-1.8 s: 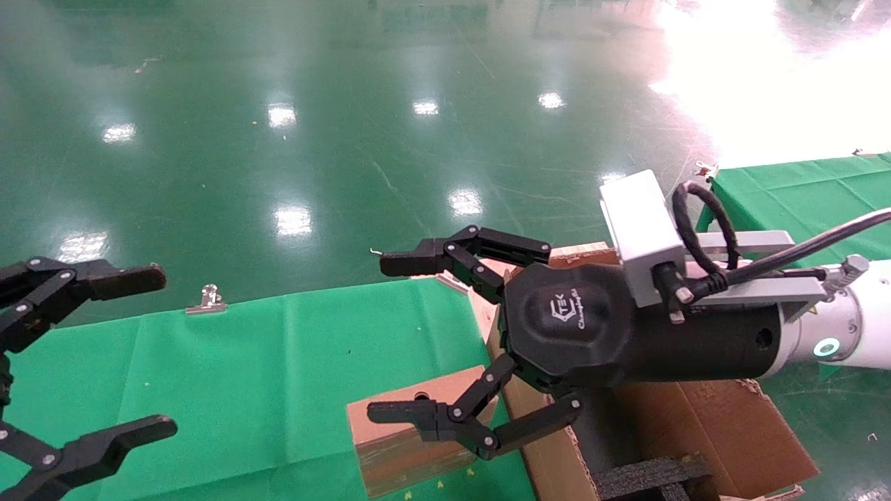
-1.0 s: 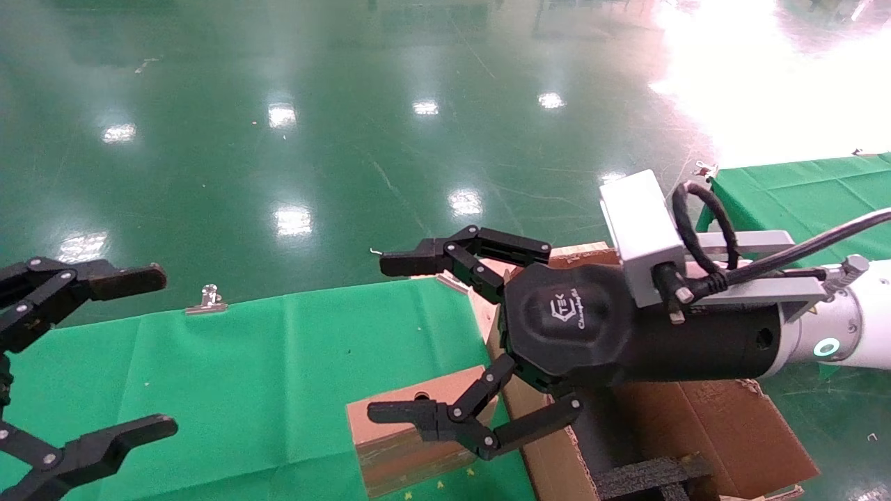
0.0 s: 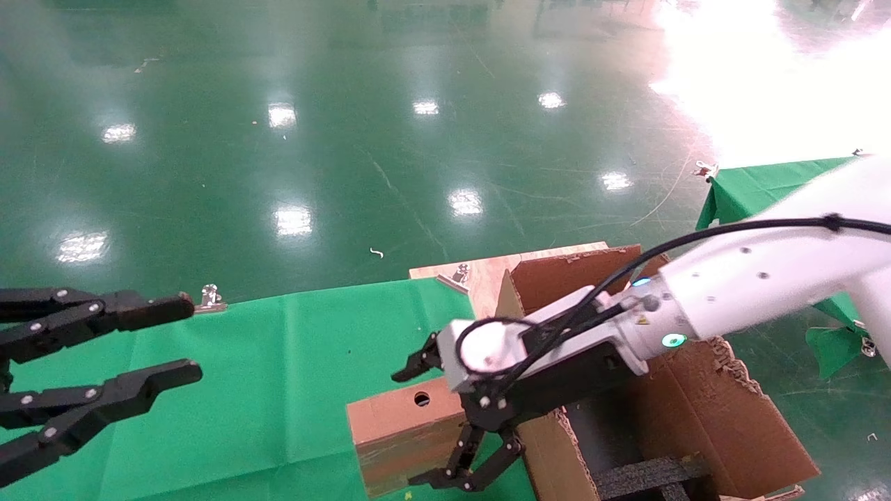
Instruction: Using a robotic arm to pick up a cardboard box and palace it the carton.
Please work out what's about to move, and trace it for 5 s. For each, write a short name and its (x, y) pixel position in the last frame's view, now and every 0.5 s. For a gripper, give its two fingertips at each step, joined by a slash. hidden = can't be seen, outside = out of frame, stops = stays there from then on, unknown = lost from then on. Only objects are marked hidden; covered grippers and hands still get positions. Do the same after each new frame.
small brown cardboard box: (420, 429) (420, 429) (420, 429) (421, 430) (423, 434) (423, 409) (439, 235) (513, 221) (601, 254) (669, 279) (661, 276)
robot's left gripper: (57, 442)/(50, 364) (65, 410)/(63, 386) (65, 402)/(65, 393) (65, 414)/(62, 383) (55, 447)/(48, 360) (34, 482)/(25, 343) (26, 492)/(18, 340) stops
robot's right gripper: (399, 480)/(385, 398) (422, 460)/(399, 393) (435, 460)/(405, 399) (433, 459)/(404, 401) (424, 453)/(404, 410) (417, 415)/(407, 392) (429, 256)/(422, 235) (487, 214)/(481, 194) (625, 238)/(622, 220) (664, 268)/(662, 251) (662, 268)/(662, 251)

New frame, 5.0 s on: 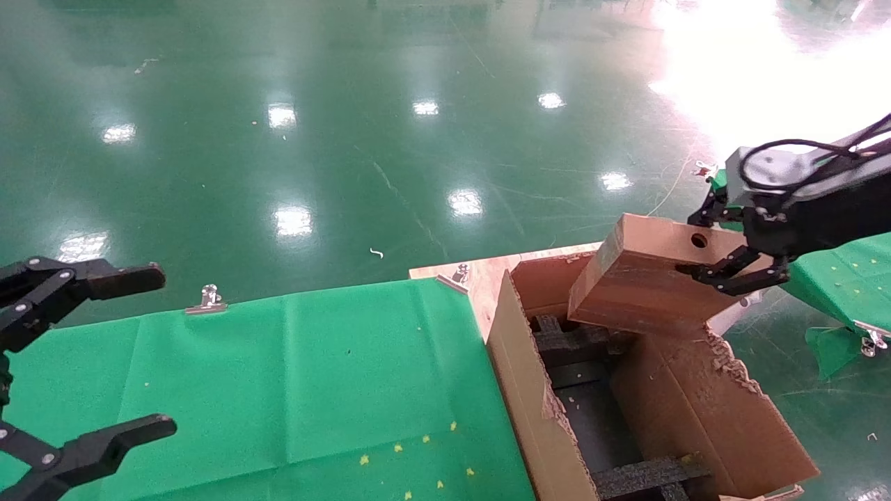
small brown cardboard box: (661, 276) (685, 319) (693, 337) (700, 355) (700, 357) (699, 359) (694, 366) (685, 375) (677, 383) (670, 392) (664, 399)
robot's right gripper: (662, 268)/(662, 251) (671, 292)/(679, 282) (683, 327)/(694, 321) (683, 318)/(694, 314) (681, 311)/(694, 307) (683, 328)/(696, 324) (673, 343)/(686, 340) (660, 359)/(672, 356) (655, 364)/(666, 360) (647, 379)/(657, 375) (640, 394)/(649, 390)

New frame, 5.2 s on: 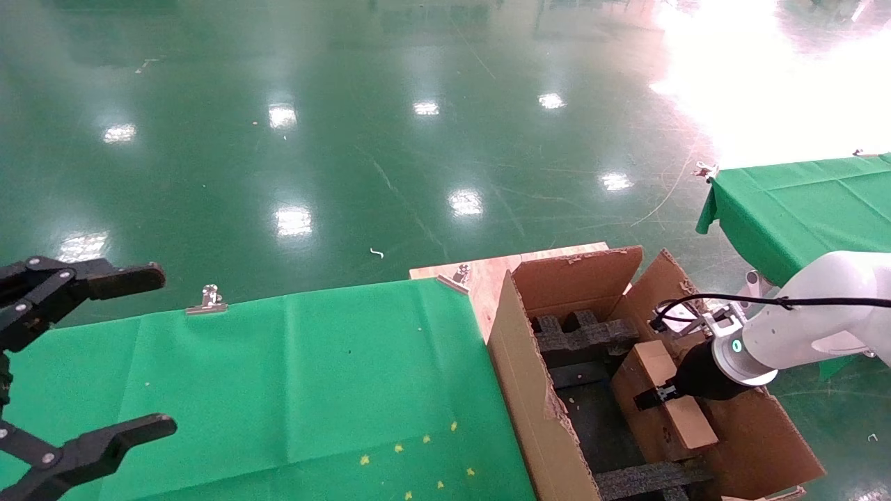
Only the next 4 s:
small brown cardboard box: (663, 402) (661, 404) (660, 401) (641, 404) stops
robot's right gripper: (638, 398)/(646, 394) (635, 399)/(644, 395) (629, 389)/(647, 381) (616, 351)/(648, 339) (567, 264)/(607, 252) (531, 233)/(572, 223) (495, 257)/(532, 242) (422, 300)/(453, 270) (375, 337)/(397, 285)

